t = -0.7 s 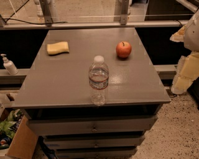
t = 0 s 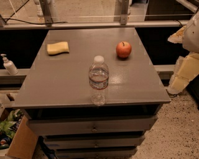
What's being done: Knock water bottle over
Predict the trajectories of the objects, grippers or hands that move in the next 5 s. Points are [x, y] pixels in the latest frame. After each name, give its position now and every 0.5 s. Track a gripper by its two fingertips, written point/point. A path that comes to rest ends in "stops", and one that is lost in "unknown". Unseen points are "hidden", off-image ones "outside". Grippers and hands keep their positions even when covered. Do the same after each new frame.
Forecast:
clear plastic water bottle: [99, 81] [99, 81] [99, 81] [99, 81] [99, 81] [99, 81] [98, 80] [96, 72] [93, 65] [100, 71] [100, 73]
robot gripper: [169, 39]/[171, 91] [159, 44]/[159, 94] [147, 46]/[145, 94] [133, 48]/[129, 93] [119, 50]/[115, 93] [109, 48]/[103, 89] [102, 42]/[94, 79] [101, 31]/[91, 63] [106, 21]/[94, 48] [122, 27]/[110, 55] [142, 44]/[130, 73]

